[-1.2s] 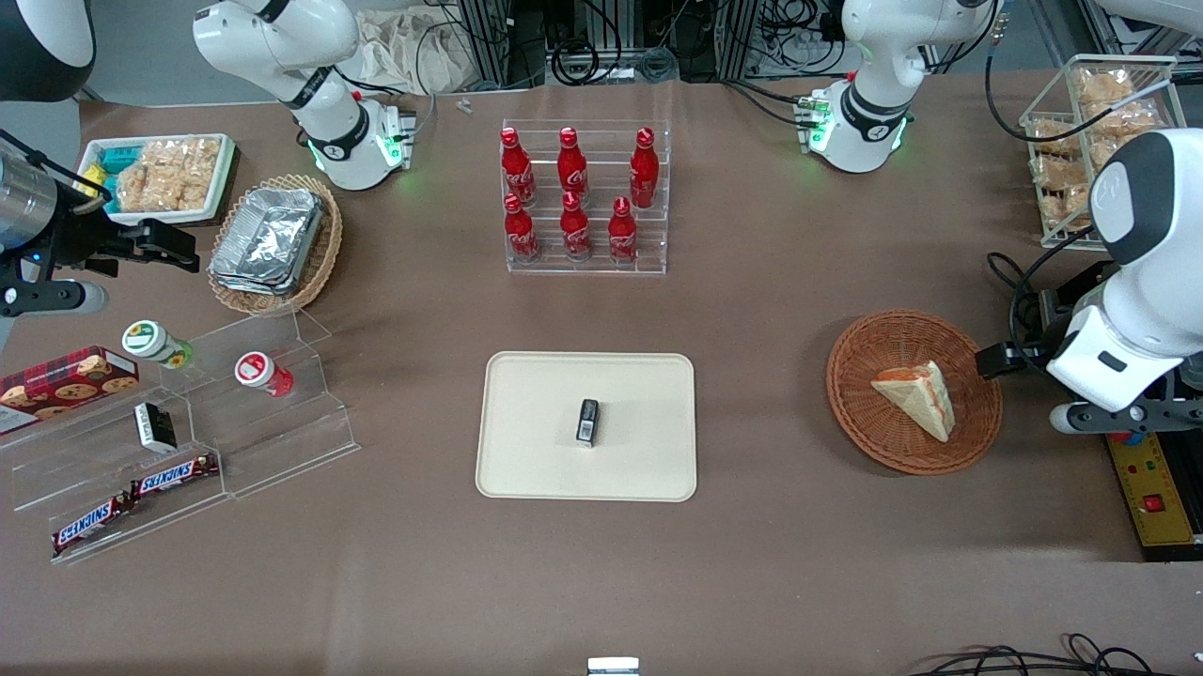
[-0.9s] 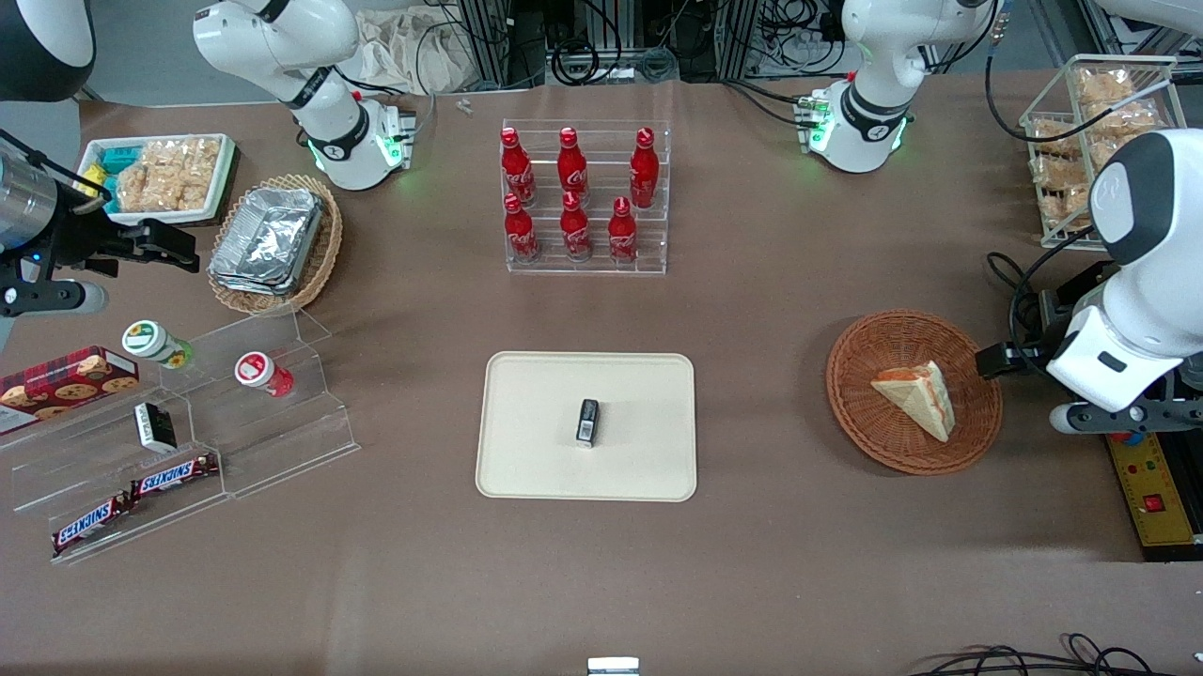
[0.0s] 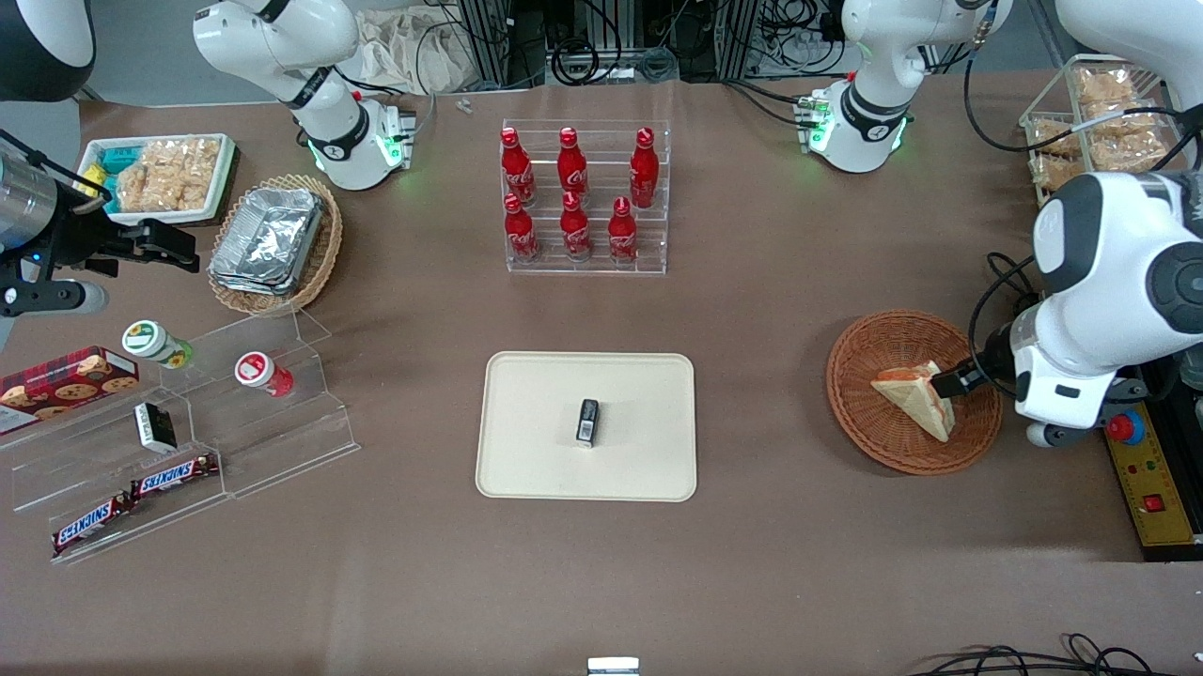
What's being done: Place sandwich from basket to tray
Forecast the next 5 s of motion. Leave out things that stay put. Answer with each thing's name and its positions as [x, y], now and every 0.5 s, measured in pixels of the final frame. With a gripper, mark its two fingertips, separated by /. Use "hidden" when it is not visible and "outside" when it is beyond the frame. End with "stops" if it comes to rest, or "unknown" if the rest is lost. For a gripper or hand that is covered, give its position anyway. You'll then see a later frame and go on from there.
wrapped triangular sandwich: [917, 398] [917, 398] [917, 398] [917, 398] [917, 398] [919, 402] [943, 402] [930, 399] [813, 399] [706, 406] [687, 422]
gripper: [944, 394]/[996, 363] [921, 410]/[967, 381] [915, 417]/[957, 385] [913, 414]/[949, 379] [907, 411]/[940, 377] [914, 408]/[929, 392] [936, 404]/[945, 397] [961, 397]/[973, 394] [804, 376]/[818, 377] [672, 393]/[684, 394] [656, 431]/[666, 431]

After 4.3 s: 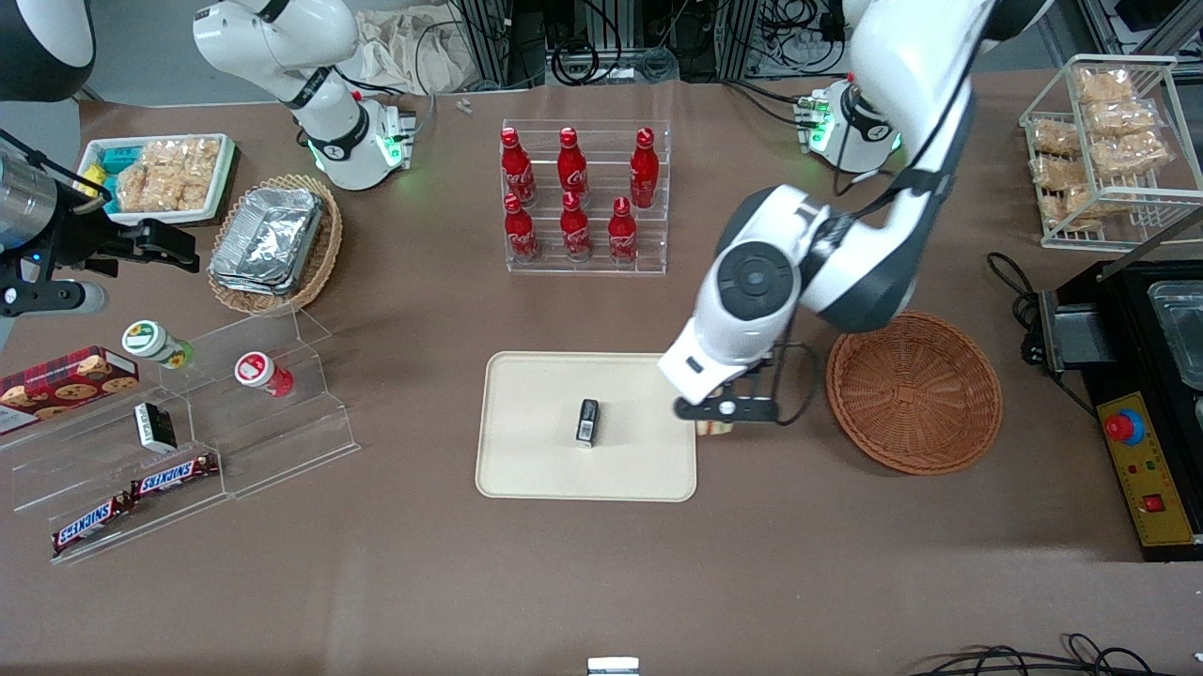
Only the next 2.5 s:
wrapped triangular sandwich: [712, 400] [693, 416] [674, 433] [660, 445] stops
gripper: [708, 376]/[720, 377] [656, 428]/[666, 428] [651, 435]/[669, 436] [671, 432]/[730, 430] [839, 371]/[910, 356] [961, 310]/[1034, 302]

